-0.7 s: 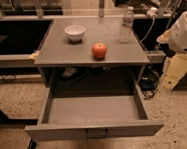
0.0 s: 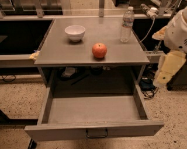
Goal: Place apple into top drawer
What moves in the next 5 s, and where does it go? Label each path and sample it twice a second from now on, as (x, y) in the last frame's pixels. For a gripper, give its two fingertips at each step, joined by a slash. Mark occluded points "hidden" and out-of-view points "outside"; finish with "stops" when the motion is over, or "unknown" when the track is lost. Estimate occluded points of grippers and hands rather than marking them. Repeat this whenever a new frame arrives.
red apple: (99, 51) (99, 51) (99, 51) (99, 51) (99, 51) (99, 51) (99, 51) (100, 52) (103, 54) (112, 60) (118, 75)
robot gripper: (157, 85)/(153, 37) (139, 69)/(138, 27) (127, 61)/(127, 25) (117, 58)/(118, 27) (106, 55)/(109, 29) (103, 58)/(105, 34) (101, 57)/(102, 39) (100, 57)/(100, 45) (103, 61)/(102, 48) (113, 68)/(111, 52) (119, 84)/(116, 65)

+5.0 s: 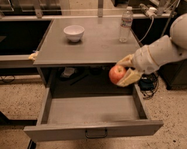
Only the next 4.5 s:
red apple: (118, 75) (115, 82) (110, 86) (107, 87) (109, 88) (114, 94) (117, 97) (118, 99) stops
robot gripper: (119, 84)/(116, 65) (116, 91)/(113, 74) (111, 94)/(108, 78) (108, 95)/(105, 79) (110, 96)/(107, 81) (115, 101)/(112, 86) (118, 105)/(115, 90) (120, 107)/(116, 92) stops

